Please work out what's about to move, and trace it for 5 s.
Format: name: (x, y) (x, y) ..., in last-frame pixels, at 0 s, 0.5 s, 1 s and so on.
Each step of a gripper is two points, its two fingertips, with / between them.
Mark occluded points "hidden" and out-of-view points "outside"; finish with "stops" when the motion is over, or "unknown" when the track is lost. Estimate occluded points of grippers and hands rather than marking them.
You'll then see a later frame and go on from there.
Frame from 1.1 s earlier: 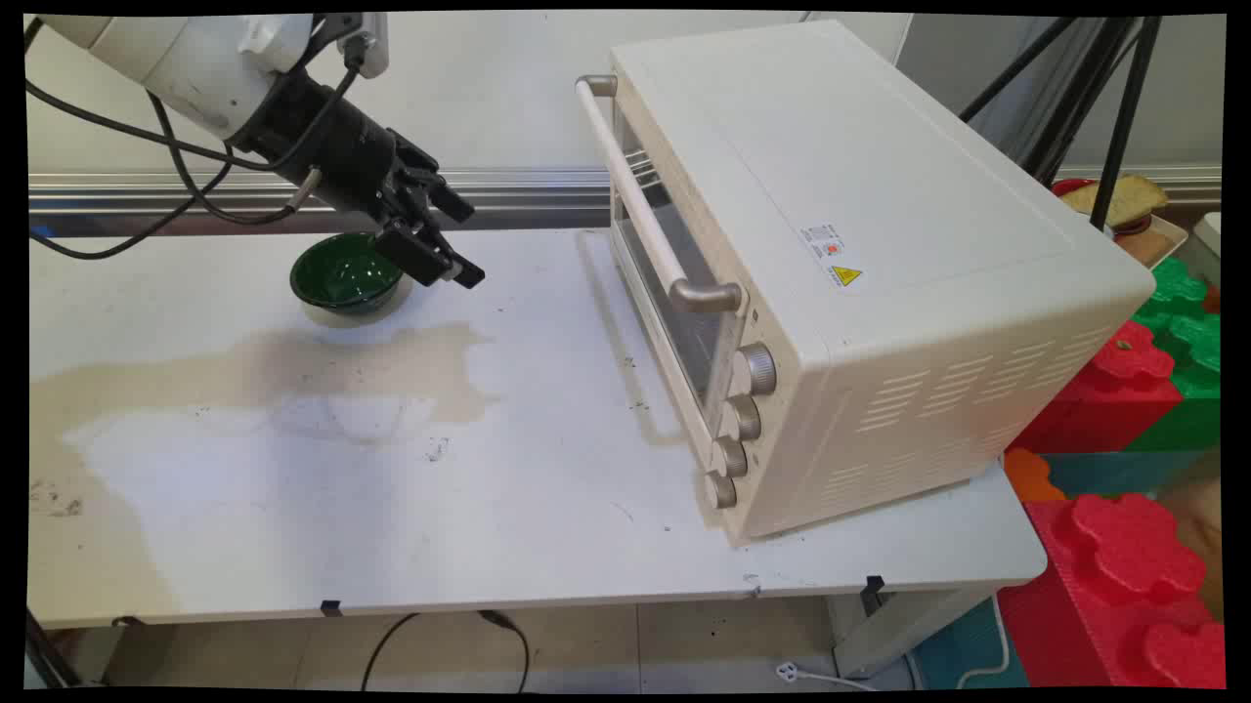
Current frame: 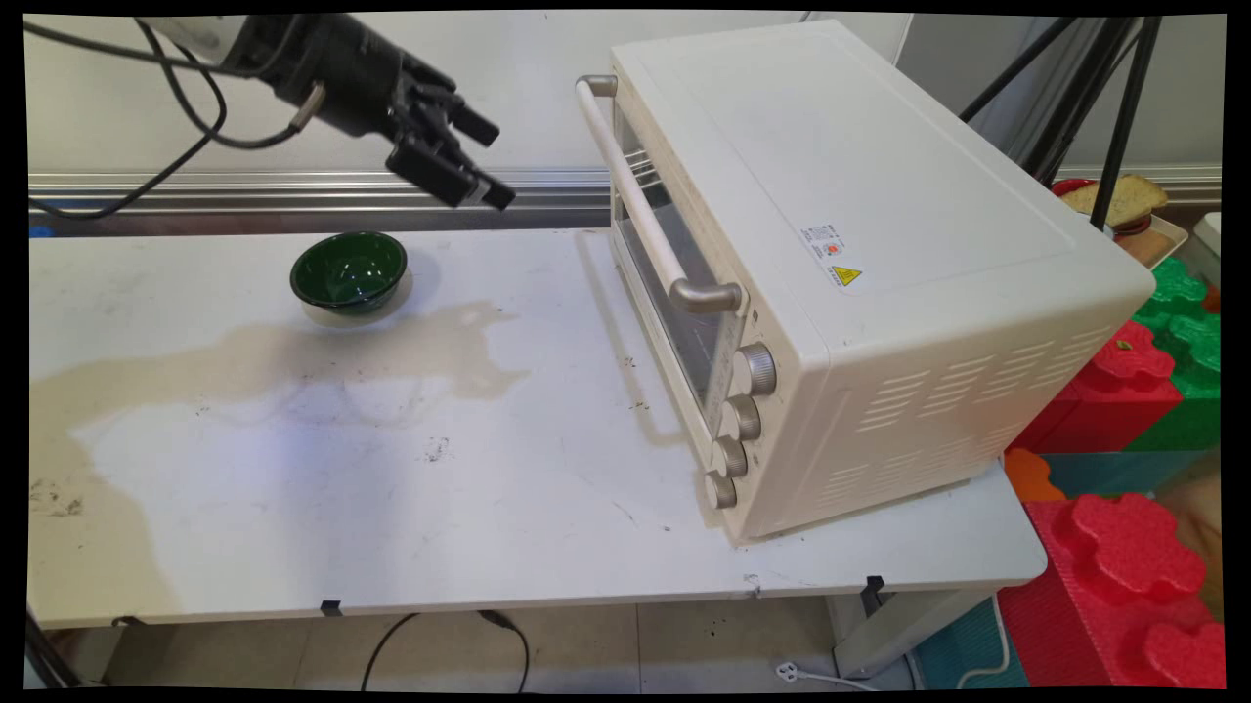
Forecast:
glass oven door with handle: (665, 258) (665, 258) (665, 258) (665, 258) (665, 258) (665, 258) (648, 264) (631, 271) (607, 288) (583, 305) (567, 322)
black robot gripper: (508, 199)/(493, 137) (567, 164)/(544, 106) (610, 164)/(583, 107) (637, 159)/(623, 131) (653, 156)/(645, 146) (662, 175)/(654, 165) (640, 199)/(632, 189) (615, 223)/(608, 213) (571, 261)/(565, 249) (525, 300)/(521, 286) (491, 344)/(487, 330)

